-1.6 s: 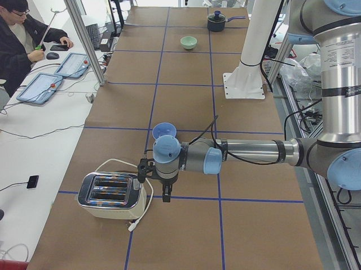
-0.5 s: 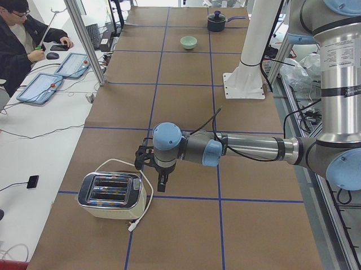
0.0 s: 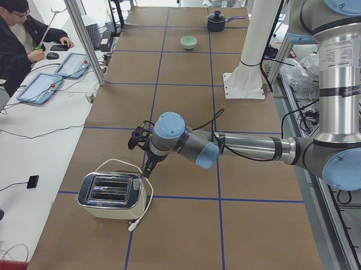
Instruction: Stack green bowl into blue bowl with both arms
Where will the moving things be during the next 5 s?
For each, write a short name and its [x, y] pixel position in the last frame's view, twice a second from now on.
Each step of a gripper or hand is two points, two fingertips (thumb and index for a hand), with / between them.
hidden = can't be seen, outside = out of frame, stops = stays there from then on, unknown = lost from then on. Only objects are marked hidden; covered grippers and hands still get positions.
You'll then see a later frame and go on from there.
blue bowl: hidden hidden hidden [164, 133] [164, 133] [163, 121] [161, 105] [169, 91] [176, 78] stops
robot's left gripper: [146, 173]/[155, 156] [134, 163]/[146, 146] [140, 147]/[151, 132] [153, 147]/[160, 133] [158, 147]/[164, 136] [159, 141]/[160, 140] [157, 111]/[158, 110] [167, 87]/[168, 86] [173, 85]/[173, 85] [175, 86]/[175, 86] [175, 87]/[175, 86]
robot's right gripper: [177, 5]/[176, 0] [173, 5]/[171, 0] [169, 11]/[167, 6] [167, 20]/[166, 14] stops

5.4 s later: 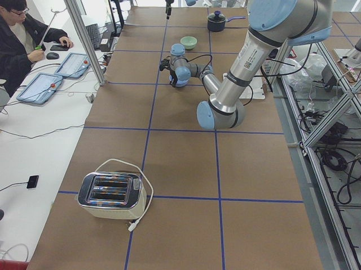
green bowl: [188, 42] [188, 42] [188, 42] [188, 42] [188, 42] [188, 42] [188, 42] [188, 41] [187, 40] [180, 38] [176, 47]
robot's left gripper: [173, 86]/[176, 82] [168, 83]/[173, 73] [152, 95]/[160, 84] [134, 128]/[146, 117] [144, 182]/[154, 165] [155, 209]/[162, 188] [160, 213]/[167, 191] [162, 213]/[168, 191] [162, 212]/[168, 190] [162, 210]/[168, 188] [163, 206]/[168, 184]
robot's right gripper: [167, 21]/[166, 15] [167, 21]/[166, 16] [170, 26]/[170, 22] [182, 31]/[181, 26] [188, 34]/[188, 30] [189, 39]/[188, 33] [189, 41]/[187, 37] [188, 40]/[188, 39] [187, 38]/[187, 38] [179, 34]/[178, 33] [172, 40]/[172, 40]

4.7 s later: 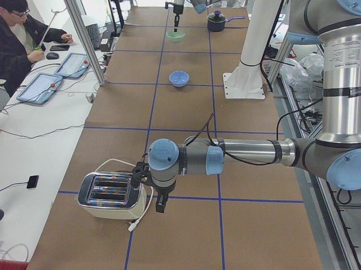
green bowl: [175, 37] [176, 54] [176, 69] [177, 72] [178, 75] stops
hand on the right: [64, 40]/[69, 42] [64, 40]/[69, 42] [64, 40]/[69, 42] [64, 40]/[69, 42] [64, 40]/[69, 42] [64, 40]/[69, 42] [65, 39]/[70, 40] [66, 38]/[70, 39] [57, 33]/[60, 31] [37, 24]/[38, 16] [24, 17]/[24, 6]
robot's left gripper: [162, 207]/[168, 185] [163, 206]/[168, 184] [162, 206]/[168, 184] [162, 205]/[168, 184] [162, 205]/[168, 184] [162, 205]/[168, 184] [162, 203]/[166, 182] [161, 199]/[164, 178] [164, 201]/[167, 180] [165, 202]/[168, 181] [167, 203]/[169, 182]
robot's right gripper: [174, 34]/[174, 34] [173, 47]/[173, 47] [178, 66]/[178, 65] [180, 70]/[180, 70] [181, 71]/[181, 71] [180, 72]/[180, 71] [167, 62]/[170, 57] [157, 34]/[158, 28] [169, 17]/[169, 11] [181, 10]/[181, 5] [184, 7]/[184, 2]

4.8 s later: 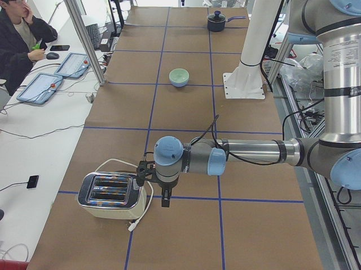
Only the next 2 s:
robot's left gripper: [166, 203]/[169, 181] [168, 204]/[170, 183] [171, 205]/[172, 184] stops

